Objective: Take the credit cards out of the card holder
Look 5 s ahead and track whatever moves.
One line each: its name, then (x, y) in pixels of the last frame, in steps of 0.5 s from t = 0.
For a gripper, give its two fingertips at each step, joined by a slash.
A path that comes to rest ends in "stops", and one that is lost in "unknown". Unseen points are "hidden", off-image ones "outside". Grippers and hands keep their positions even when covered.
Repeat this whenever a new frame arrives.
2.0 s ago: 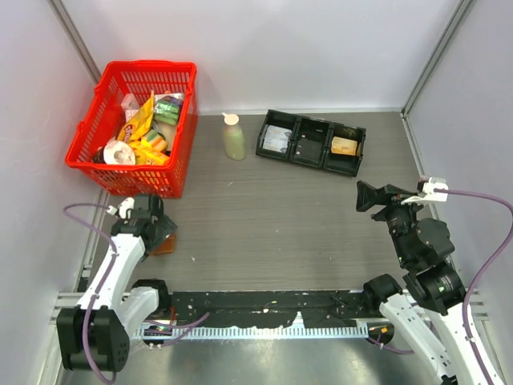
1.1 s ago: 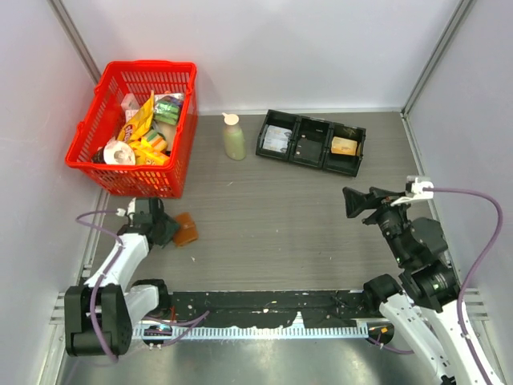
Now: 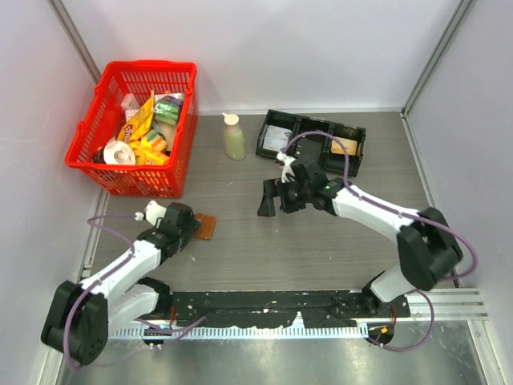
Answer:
brown leather card holder: (202, 226) (228, 220) (251, 223) (250, 223) (251, 222) (251, 221) (254, 222) (257, 222) (258, 227) stops
robot's left gripper: (185, 237)/(195, 224) (220, 220)/(229, 216) (228, 230)/(242, 221) (226, 232)/(238, 222) (234, 228)/(244, 219) (239, 224)/(245, 218) (243, 220)/(243, 220) (237, 223)/(243, 219) (234, 225)/(260, 223) (246, 226)/(271, 230) (251, 232)/(267, 236)
robot's right gripper: (260, 212)/(281, 207) (252, 211)/(273, 204) (261, 220)/(273, 216) (251, 220)/(260, 216) (250, 221)/(258, 218) (255, 217)/(256, 216) (258, 215)/(258, 215) (281, 221)/(281, 221) (283, 228)/(283, 228) stops

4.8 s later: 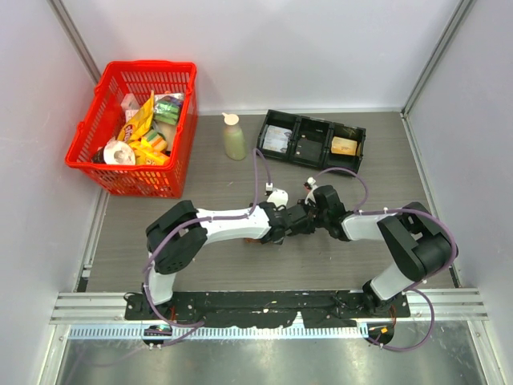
brown leather card holder: (258, 227) hidden (260, 224) (262, 225) (267, 225) (274, 227) (278, 228) (280, 227) (280, 228) (270, 230) (269, 229)
robot's left gripper: (248, 230)/(269, 235) (259, 231)/(264, 232) (242, 215)/(242, 215) (234, 230)/(234, 230) (243, 232)/(243, 232) (252, 235)/(252, 235) (255, 235)/(255, 235) (256, 234)/(256, 234) (256, 235)/(257, 235) (235, 242)/(243, 238) (239, 230)/(242, 228)
robot's right gripper: (283, 228)/(283, 228) (284, 229)/(284, 230) (287, 231)/(288, 231) (293, 230)/(296, 230) (297, 205)/(306, 206) (285, 216)/(293, 217) (289, 225)/(296, 226) (288, 226)/(293, 226) (277, 222)/(281, 222) (254, 237)/(266, 235) (255, 230)/(266, 228)

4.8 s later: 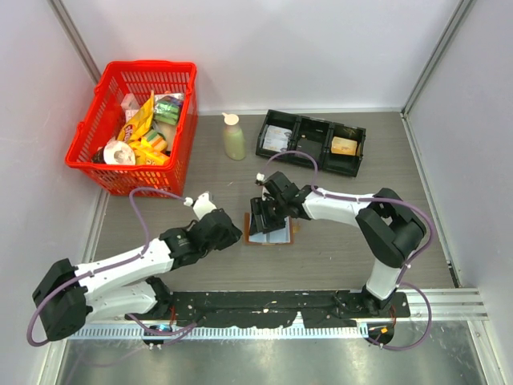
robot's left gripper: (234, 233)/(240, 231) (252, 219)/(255, 218) (260, 224)/(263, 224) (249, 234)/(250, 234) (253, 232)/(254, 232) (255, 232)/(255, 231) (255, 232)/(255, 231) (257, 231)/(258, 231) (259, 231)/(260, 231) (256, 233)/(257, 233) (240, 234)/(250, 228)
robot's right gripper: (251, 234)/(263, 232) (262, 219)/(271, 217) (277, 223)/(285, 222) (275, 223)/(287, 222) (275, 225)/(287, 224) (281, 223)/(293, 223) (279, 224)/(291, 224) (275, 224)/(285, 224) (262, 222)/(270, 223) (265, 212)/(278, 213) (276, 218)/(291, 218)

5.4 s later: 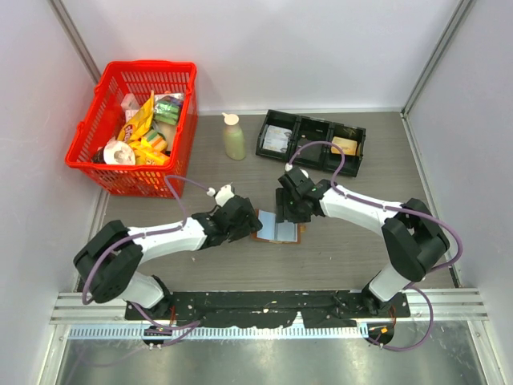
robot's left gripper: (243, 232)/(260, 224) (252, 233)/(256, 232) (256, 234)/(257, 234) (259, 234)/(260, 234) (260, 234)/(261, 234) (260, 234)/(261, 234) (260, 234)/(261, 234) (260, 234)/(261, 234) (260, 234)/(261, 234) (261, 235)/(262, 234) (251, 234)/(257, 231)
robot's right gripper: (278, 222)/(294, 221) (279, 226)/(295, 225) (277, 226)/(293, 226) (260, 227)/(275, 228) (270, 217)/(287, 217) (283, 223)/(302, 222) (283, 225)/(302, 225) (282, 225)/(298, 225) (275, 221)/(288, 221) (261, 226)/(274, 225) (275, 220)/(288, 222)

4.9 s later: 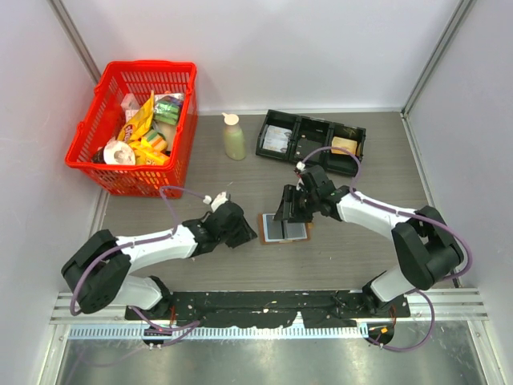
robot's left gripper: (249, 237)/(255, 234) (265, 232)/(268, 231) (267, 236)/(268, 236) (268, 236)/(268, 236) (270, 236)/(270, 236) (271, 236)/(271, 236) (270, 237)/(270, 237) (265, 239)/(265, 239) (252, 239)/(256, 238) (251, 230)/(253, 230) (250, 231)/(250, 231)
robot's right gripper: (275, 219)/(287, 221) (277, 221)/(287, 223) (280, 225)/(287, 227) (281, 227)/(284, 228) (282, 226)/(285, 227) (277, 223)/(280, 225) (276, 218)/(277, 219) (279, 223)/(280, 224) (278, 227)/(280, 228) (272, 221)/(278, 222) (268, 225)/(275, 226)

